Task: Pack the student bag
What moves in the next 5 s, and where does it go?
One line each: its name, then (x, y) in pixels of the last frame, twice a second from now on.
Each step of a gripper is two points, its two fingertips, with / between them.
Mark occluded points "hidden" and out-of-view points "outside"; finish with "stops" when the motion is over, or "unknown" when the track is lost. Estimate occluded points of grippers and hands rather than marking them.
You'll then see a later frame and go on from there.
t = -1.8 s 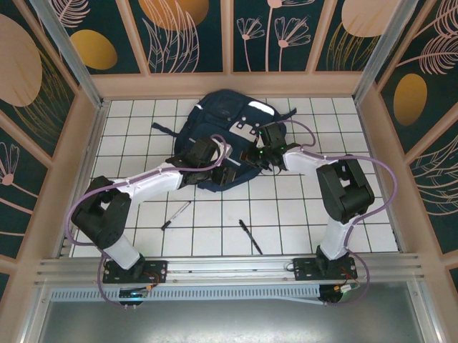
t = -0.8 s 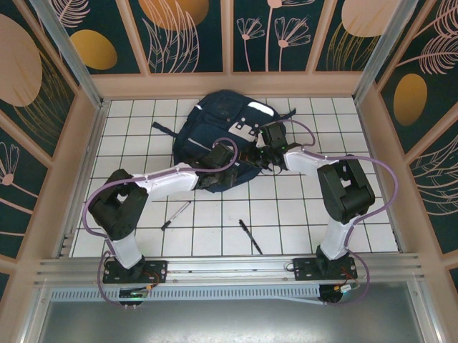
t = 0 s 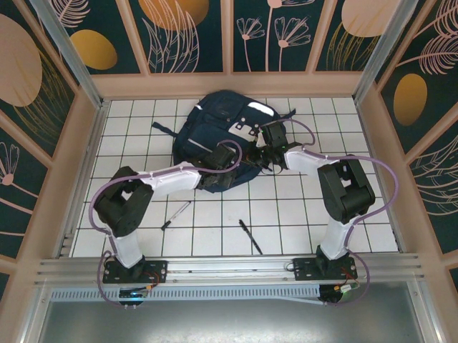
navy blue backpack: (228, 140) (229, 141) (230, 142) (234, 144) (240, 145) (244, 147) (245, 149) (245, 149) (243, 147) (245, 144) (248, 144)
robot's left gripper: (218, 171)/(229, 175) (225, 175)/(225, 175) (227, 175)/(227, 175) (217, 169)/(217, 169) (211, 168)/(211, 168) (231, 167)/(231, 167) (228, 172)/(228, 172) (228, 175)/(228, 175) (226, 170)/(226, 170) (217, 170)/(217, 170) (239, 169)/(239, 169)
robot's right gripper: (240, 159)/(241, 159) (242, 159)/(242, 159) (245, 160)/(245, 161) (249, 160)/(249, 160) (267, 151)/(274, 156) (262, 161)/(270, 169) (265, 161)/(274, 171) (266, 164)/(276, 174) (268, 169)/(268, 169) (276, 154)/(283, 159) (259, 161)/(265, 168)

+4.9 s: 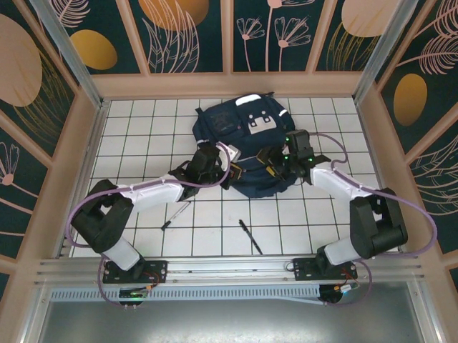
black pen: (250, 237) (250, 237) (250, 237) (250, 237) (257, 235) (277, 195) (296, 170) hidden hidden hidden hidden
robot's left gripper: (239, 170)/(239, 170) (222, 166)/(222, 166) (198, 156)/(206, 158) (187, 205)/(199, 206) (196, 188)/(208, 188) (234, 151)/(244, 161) (257, 150)/(267, 171) (263, 158)/(263, 158) (270, 140)/(270, 140) (271, 136)/(271, 136) (258, 128)/(264, 131)
robot's right gripper: (259, 158)/(267, 168) (263, 158)/(263, 158) (262, 155)/(270, 160) (249, 223)/(259, 222) (255, 234)/(258, 233) (277, 195)/(277, 195) (301, 167)/(301, 167) (296, 162)/(296, 162) (289, 156)/(289, 156) (275, 142)/(278, 150) (272, 156)/(278, 162)

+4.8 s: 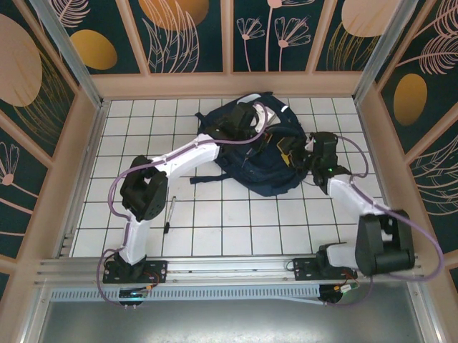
white pen with black cap: (170, 215) (170, 215) (170, 215) (188, 199) (209, 184) (239, 176) (315, 152) (330, 158) (325, 161) (320, 166) hidden
robot's left gripper: (267, 133)/(267, 133) (220, 138)/(233, 142) (162, 211)/(177, 209) (174, 208)/(175, 207) (212, 174)/(213, 174) (218, 173)/(226, 169) (253, 147)/(264, 157) (268, 150)/(278, 163) (267, 150)/(276, 162) (272, 150)/(272, 150) (281, 139)/(281, 139)
robot's right gripper: (278, 145)/(282, 154) (265, 179)/(274, 182) (248, 172)/(258, 173) (237, 177)/(246, 178) (211, 193)/(220, 193) (224, 183)/(225, 183) (306, 156)/(307, 158) (317, 158)/(318, 160) (313, 162)/(315, 163) (301, 167)/(302, 168) (284, 155)/(284, 157)

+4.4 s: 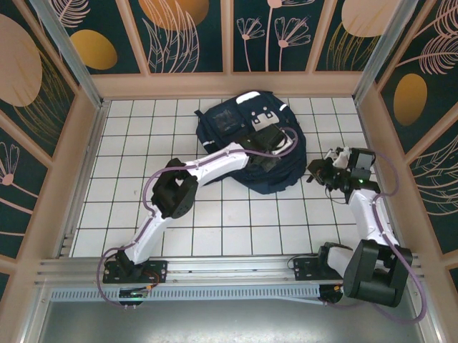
navy blue backpack: (253, 141) (255, 143) (258, 145) (260, 146) (260, 147) (256, 142) (249, 134) (249, 135) (238, 147) (230, 157) (229, 158)
robot's left gripper: (269, 155)/(269, 155) (279, 138)/(279, 138) (280, 136)/(280, 136) (264, 123)/(275, 128) (246, 136)/(257, 144) (226, 171)/(235, 178) (230, 143)/(244, 153) (238, 126)/(250, 132) (226, 166)/(237, 171) (235, 155)/(246, 165) (244, 164)/(249, 181)
robot's right gripper: (307, 167)/(308, 168) (287, 157)/(288, 159) (278, 145)/(282, 155) (287, 159)/(294, 166) (281, 173)/(288, 177) (281, 163)/(284, 165) (274, 149)/(277, 150) (283, 147)/(289, 151) (275, 145)/(277, 147) (268, 142)/(274, 145) (279, 170)/(286, 173)

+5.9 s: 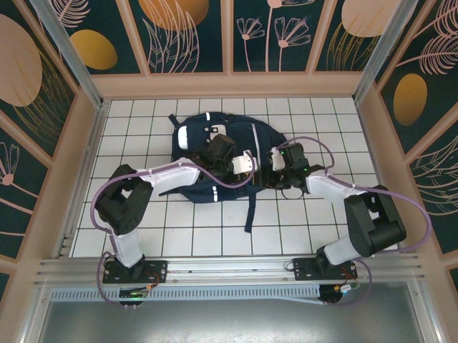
navy blue backpack: (228, 157) (226, 158) (231, 161) (208, 158) (203, 161) (200, 160) (205, 157) (210, 154) (213, 152) (213, 151) (207, 147)
robot's left gripper: (247, 172)/(247, 172) (243, 171)/(243, 171) (215, 168)/(215, 168) (205, 155)/(215, 173) (207, 172)/(211, 187) (211, 179)/(211, 179) (204, 171)/(204, 172) (180, 147)/(189, 153) (185, 173)/(193, 166) (188, 168)/(188, 168) (173, 156)/(173, 156)
robot's right gripper: (254, 181)/(261, 182) (259, 178)/(259, 178) (278, 173)/(278, 173) (231, 189)/(231, 189) (225, 195)/(225, 195) (238, 184)/(238, 184) (237, 183)/(237, 183) (214, 188)/(214, 188) (204, 190)/(204, 190) (215, 185)/(215, 185) (230, 178)/(230, 178)

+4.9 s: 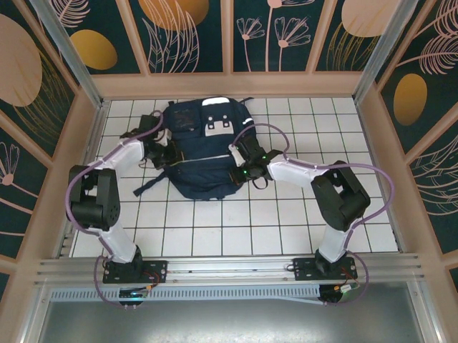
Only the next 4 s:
navy blue backpack: (208, 146) (204, 150) (201, 153) (202, 153) (203, 150) (198, 151) stops
robot's left gripper: (178, 161)/(178, 161) (154, 153)/(163, 148) (166, 173)/(175, 165) (171, 171)/(171, 171) (176, 168)/(176, 168) (169, 168)/(169, 168) (136, 142)/(161, 136) (126, 161)/(152, 159) (128, 158)/(153, 156)
robot's right gripper: (235, 176)/(235, 176) (208, 186)/(208, 186) (199, 191)/(199, 191) (206, 192)/(206, 192) (228, 175)/(229, 174) (253, 168)/(258, 166) (281, 144)/(301, 144) (310, 168)/(335, 174) (311, 158)/(335, 162)

